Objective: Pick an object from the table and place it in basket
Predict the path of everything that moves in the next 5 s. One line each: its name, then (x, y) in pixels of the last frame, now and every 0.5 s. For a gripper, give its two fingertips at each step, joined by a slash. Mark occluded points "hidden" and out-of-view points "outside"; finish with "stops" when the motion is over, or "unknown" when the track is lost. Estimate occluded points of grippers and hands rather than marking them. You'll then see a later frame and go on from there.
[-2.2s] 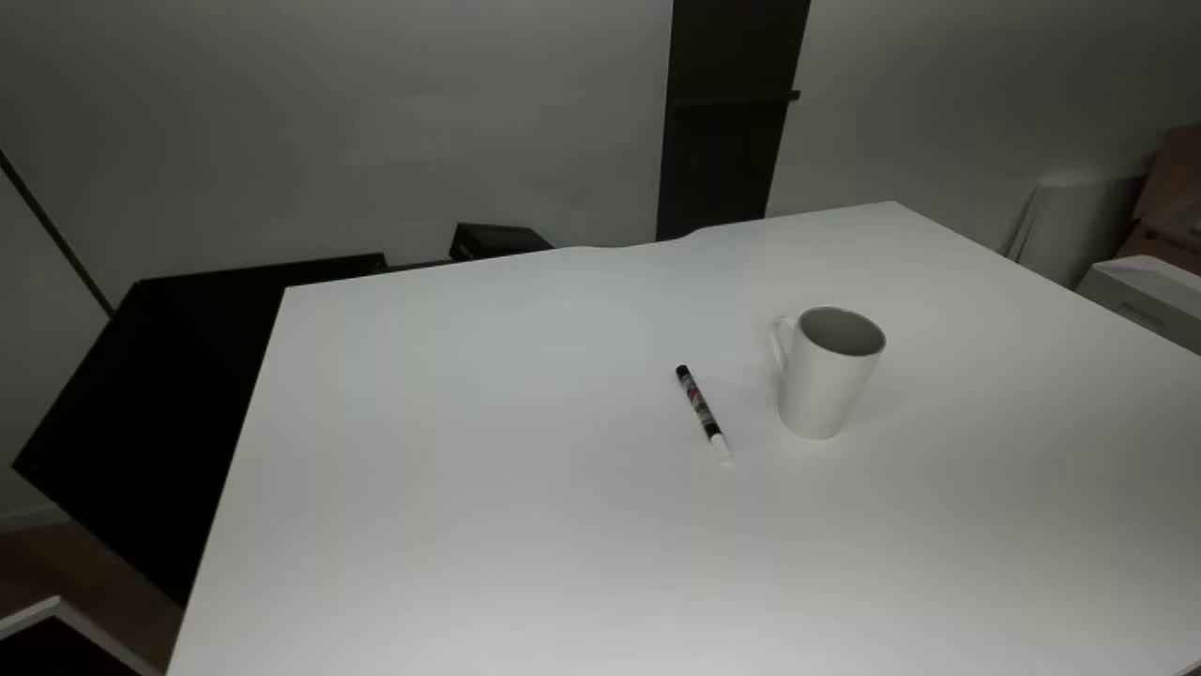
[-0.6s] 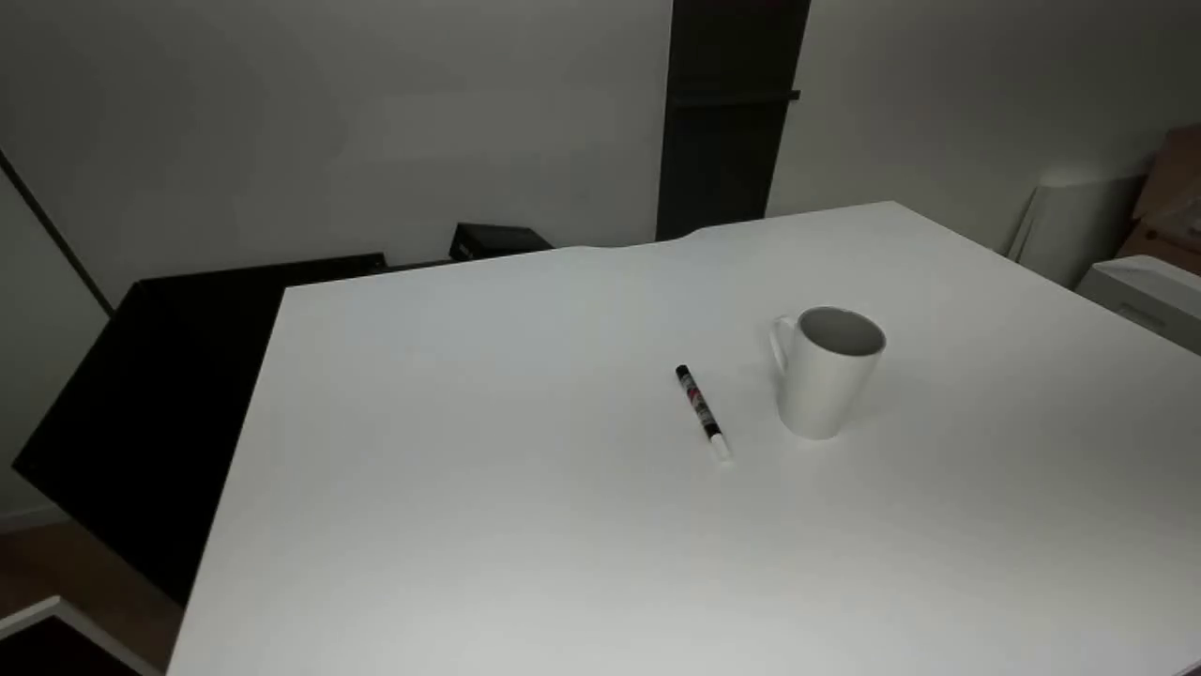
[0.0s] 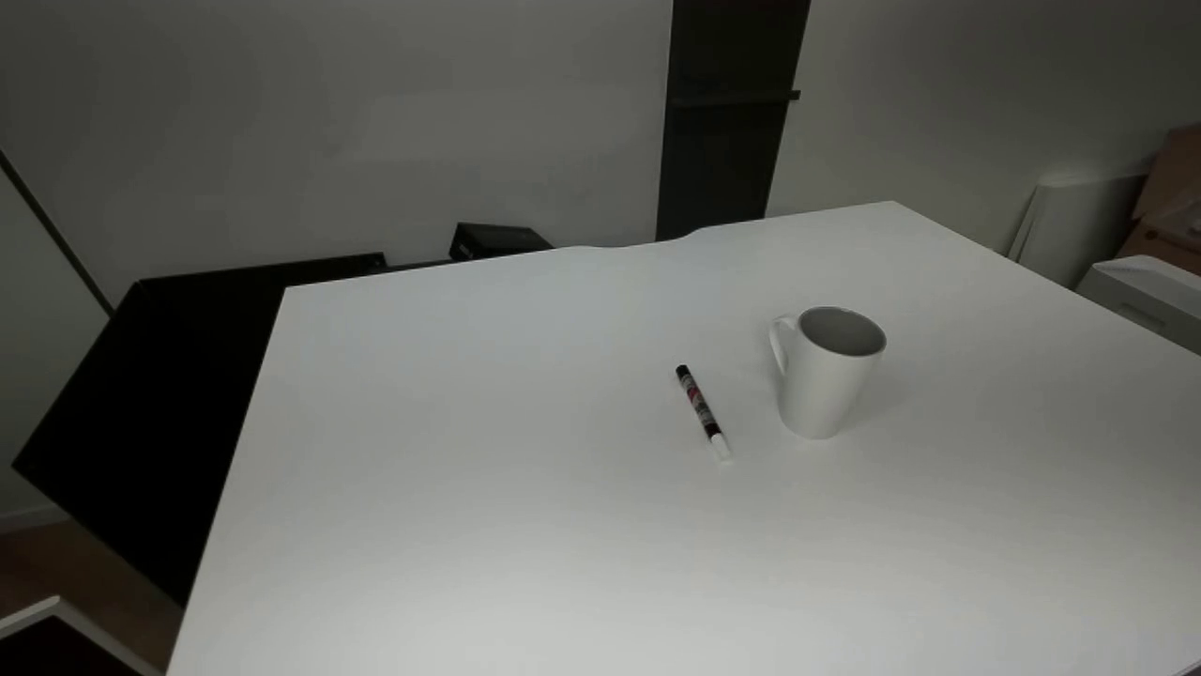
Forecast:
gripper: outside (1085, 21)/(997, 8) (955, 30)/(854, 19) (909, 41)/(805, 30) (896, 46)/(794, 41) (814, 109)/(721, 109) (779, 195)/(693, 193) (783, 232)/(698, 233) (769, 254)/(688, 256) (748, 299)/(672, 304) (713, 306)/(643, 312)

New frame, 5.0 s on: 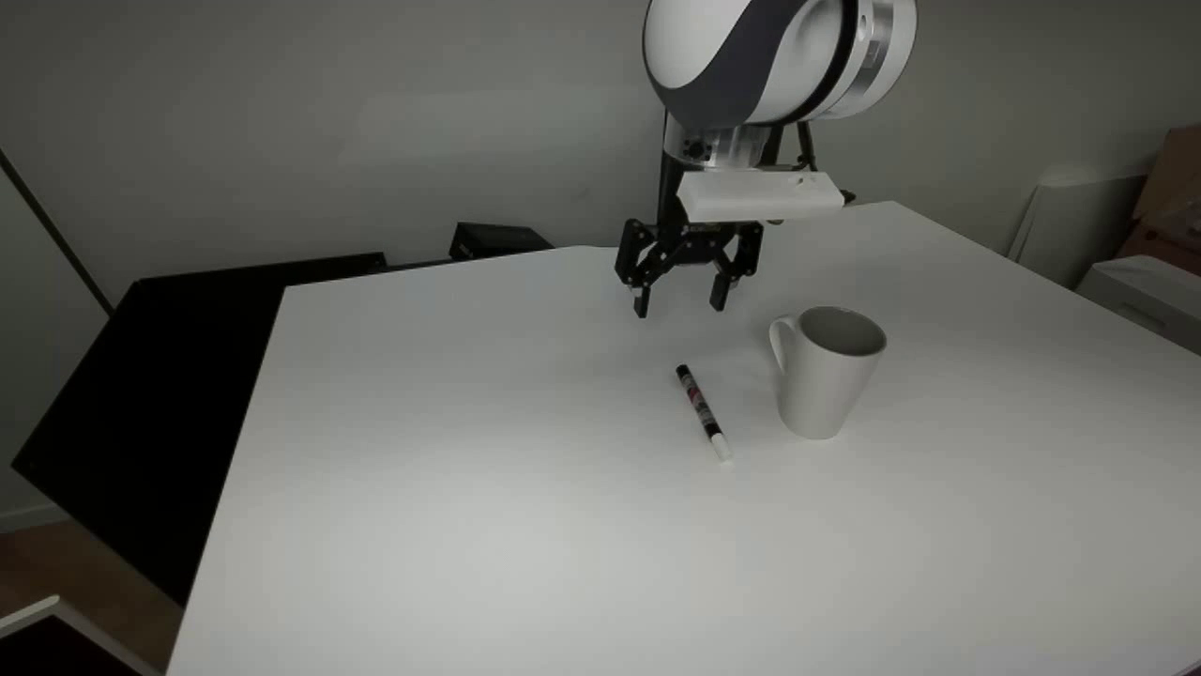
black marker with white cap: (704, 413) (704, 413) (704, 413) (704, 413) (704, 413) (704, 413) (704, 413) (704, 413) (710, 406) (719, 388) (729, 371)
gripper: (713, 306)/(643, 312) (719, 333)/(651, 340) (735, 349)/(668, 357) (734, 354)/(668, 362) (728, 363)/(663, 372) (722, 366)/(658, 375) (722, 369)/(658, 378) (718, 379)/(667, 388) (709, 380)/(687, 384) (714, 378)/(695, 381) (724, 353)/(705, 356)

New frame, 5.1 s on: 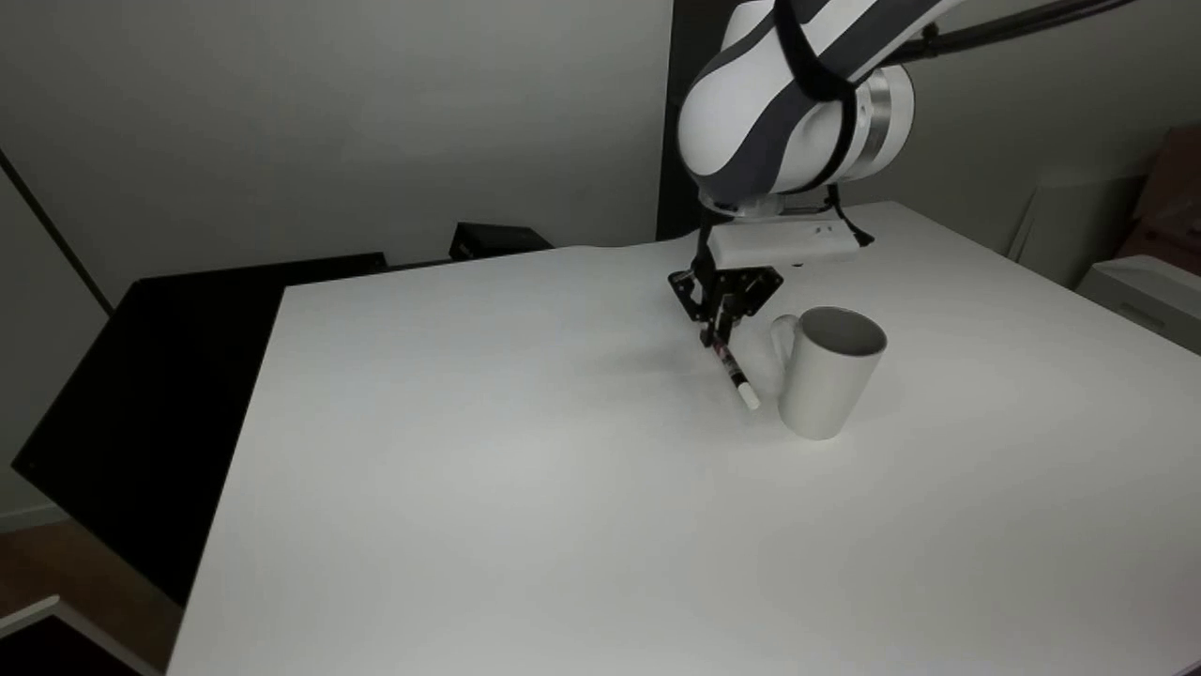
black marker with white cap: (732, 366) (734, 310) (749, 238) (805, 193) (860, 176) (840, 158) (813, 175) (811, 210) (818, 243) (819, 264) (817, 271)
gripper: (724, 340)/(704, 342) (728, 286)/(707, 286) (741, 213)/(720, 211) (794, 157)/(774, 157) (876, 125)/(854, 125) (850, 106)/(828, 104) (817, 119)/(794, 117) (823, 167)/(799, 165) (828, 198)/(805, 198) (825, 215)/(801, 215) (813, 212)/(789, 213)

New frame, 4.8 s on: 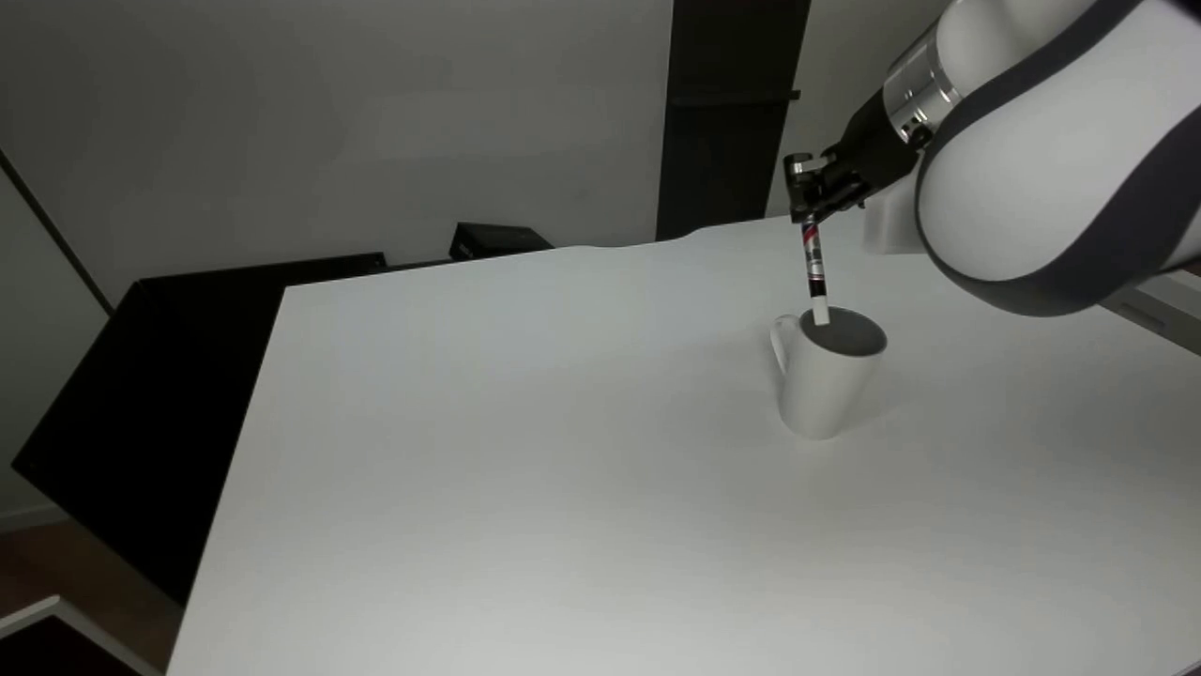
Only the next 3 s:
black marker with white cap: (814, 263) (820, 284) (829, 306) (831, 323) (829, 347) (829, 359) (829, 359)
gripper: (818, 210)/(794, 210) (820, 230)/(796, 231) (829, 252)/(805, 254) (836, 269)/(813, 272) (866, 278)/(809, 283) (891, 274)/(814, 283) (928, 275)/(852, 291)

